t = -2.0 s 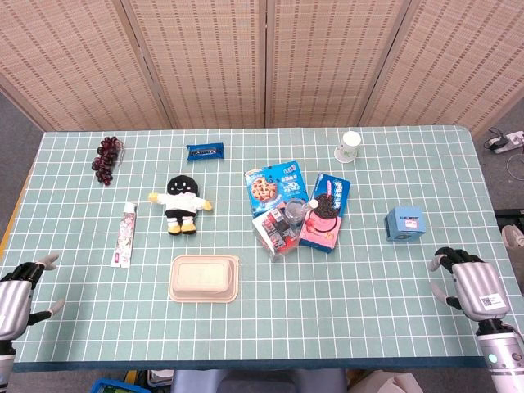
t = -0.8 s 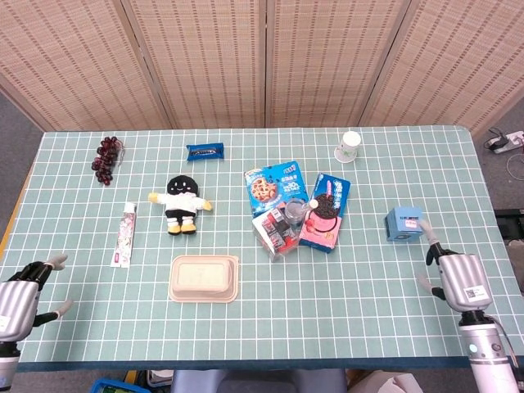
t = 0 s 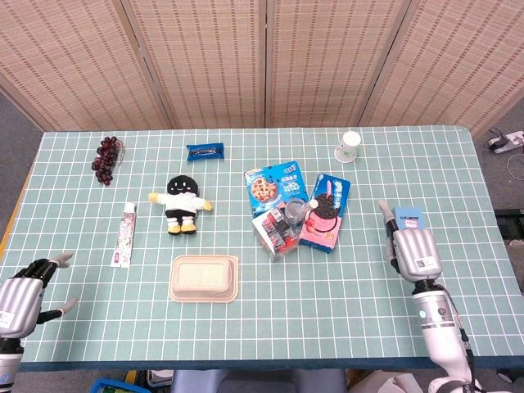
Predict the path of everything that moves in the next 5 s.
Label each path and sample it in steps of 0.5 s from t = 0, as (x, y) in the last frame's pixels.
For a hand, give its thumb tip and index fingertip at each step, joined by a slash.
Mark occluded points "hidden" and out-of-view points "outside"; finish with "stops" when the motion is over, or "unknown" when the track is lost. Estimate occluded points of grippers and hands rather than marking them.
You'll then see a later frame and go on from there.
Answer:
left robot hand: (76, 300)/(72, 254) (67, 296)/(61, 251) (60, 293)/(52, 248) (51, 291)/(39, 246) (47, 292)/(37, 250) (48, 292)/(38, 251) (49, 292)/(40, 254) (49, 292)/(40, 254) (48, 292)/(39, 254) (46, 291)/(36, 254) (44, 291)/(34, 254)
right robot hand: (390, 245)/(381, 201) (356, 242)/(341, 202) (339, 242)/(323, 202) (326, 244)/(312, 206) (317, 242)/(300, 205) (317, 242)/(300, 202) (329, 237)/(317, 198) (323, 235)/(319, 198) (303, 226)/(303, 199) (294, 222)/(293, 202) (287, 220)/(287, 202)

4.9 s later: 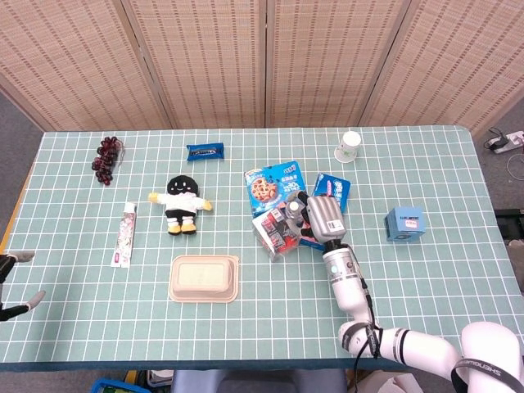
clear test tube with white stopper: (293, 213) (293, 213) (295, 216) (298, 218) (301, 217) (307, 218) (310, 225) (303, 240) (301, 255) (300, 263) (302, 262)
right robot hand: (287, 220)/(287, 202) (287, 218)/(288, 202) (287, 215)/(289, 206) (289, 210)/(293, 209) (291, 206)/(298, 209) (297, 205)/(304, 209) (300, 212)/(307, 216) (293, 228)/(302, 232) (289, 247)/(298, 250) (287, 256)/(297, 259) (291, 255)/(300, 259)

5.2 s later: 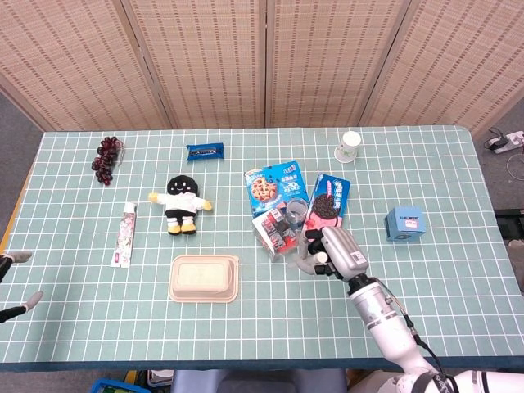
clear test tube with white stopper: (305, 261) (301, 258) (309, 259) (303, 259) (308, 261) (307, 267) (307, 269) (309, 255) (312, 235) (319, 213) (318, 203)
right robot hand: (294, 255)/(302, 258) (292, 249)/(300, 252) (299, 250)/(307, 253) (293, 250)/(302, 253) (298, 254)/(306, 256) (297, 261)/(305, 262) (296, 263)/(303, 265) (299, 249)/(307, 251) (302, 226)/(311, 229) (309, 204)/(318, 208) (308, 193)/(316, 198)

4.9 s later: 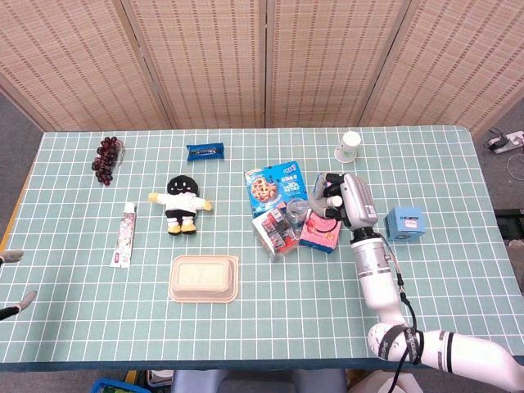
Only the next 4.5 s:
clear test tube with white stopper: (319, 203) (314, 204) (312, 204) (306, 208) (303, 210) stops
left robot hand: (36, 291)/(23, 254) (34, 291)/(22, 254) (33, 291)/(20, 253) (31, 291)/(18, 253) (30, 291)/(16, 254) (30, 292)/(16, 254) (31, 293)/(18, 255) (41, 295)/(31, 257) (56, 298)/(50, 260) (66, 300)/(61, 262)
right robot hand: (309, 192)/(317, 198) (306, 194)/(314, 198) (302, 194)/(310, 198) (296, 198)/(304, 200) (292, 199)/(300, 201) (291, 205)/(294, 183) (295, 211)/(304, 173) (328, 232)/(339, 179) (382, 262)/(388, 213) (419, 280)/(424, 245)

